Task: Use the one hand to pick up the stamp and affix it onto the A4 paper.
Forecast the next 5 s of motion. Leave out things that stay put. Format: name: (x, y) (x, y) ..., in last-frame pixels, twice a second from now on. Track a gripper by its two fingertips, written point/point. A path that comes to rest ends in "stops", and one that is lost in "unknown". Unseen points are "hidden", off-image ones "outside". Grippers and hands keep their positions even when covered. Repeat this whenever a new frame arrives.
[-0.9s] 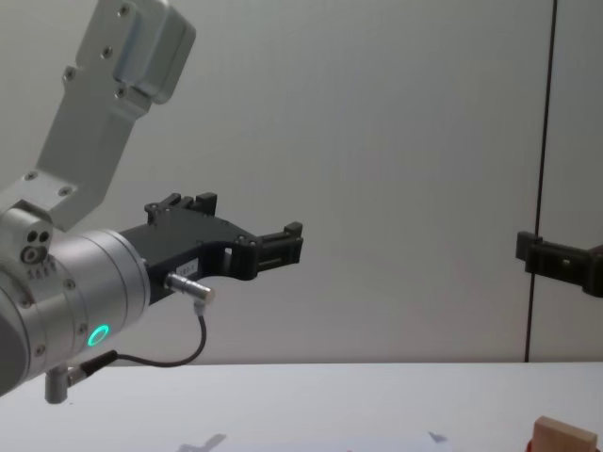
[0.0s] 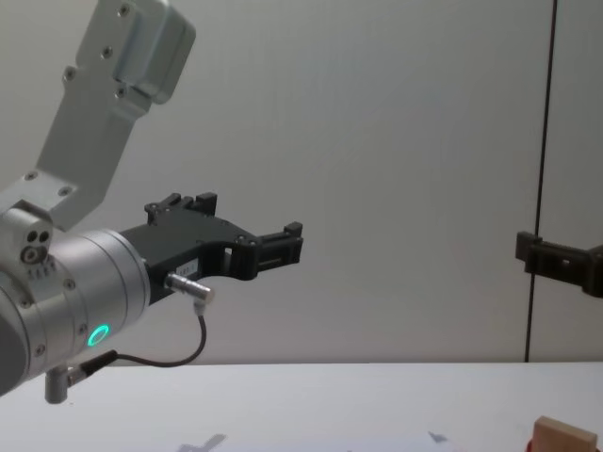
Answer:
wooden block stamp: (564, 444) (564, 444) (564, 444) (564, 444) (564, 444) (564, 444) (564, 444) (564, 444) (559, 438) (551, 429) (531, 404)
robot's right gripper: (513, 250)/(596, 234) (513, 250)/(596, 235) (514, 251)/(597, 235) (564, 274)/outside (600, 346)/outside (565, 393)/outside (542, 430)/outside (517, 446)/(591, 426) (522, 446)/(564, 434) (534, 443)/(551, 439) (508, 399)/(524, 394)

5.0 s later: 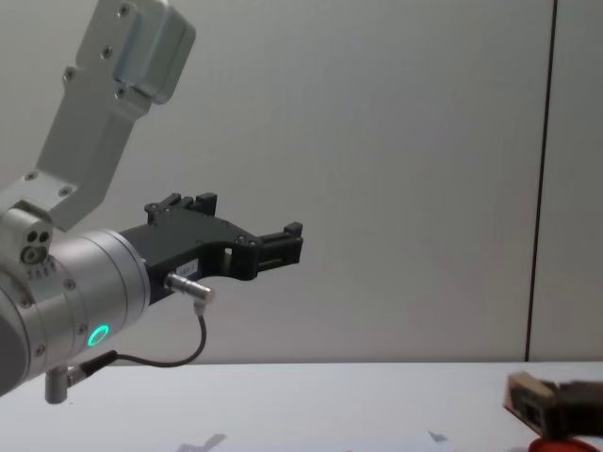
wooden block stamp: (531, 404) (456, 399) (411, 396) hidden hidden hidden (462, 367) (554, 388) (577, 419) (570, 435) (568, 442)
robot's right gripper: (508, 399)/(524, 394) (430, 364)/(446, 360) (376, 433)/(391, 426) outside outside (360, 439)/(375, 432) (435, 345)/(450, 340) (546, 388)/(562, 383) (557, 419)/(572, 414) (545, 438)/(566, 429) (527, 450)/(577, 428)

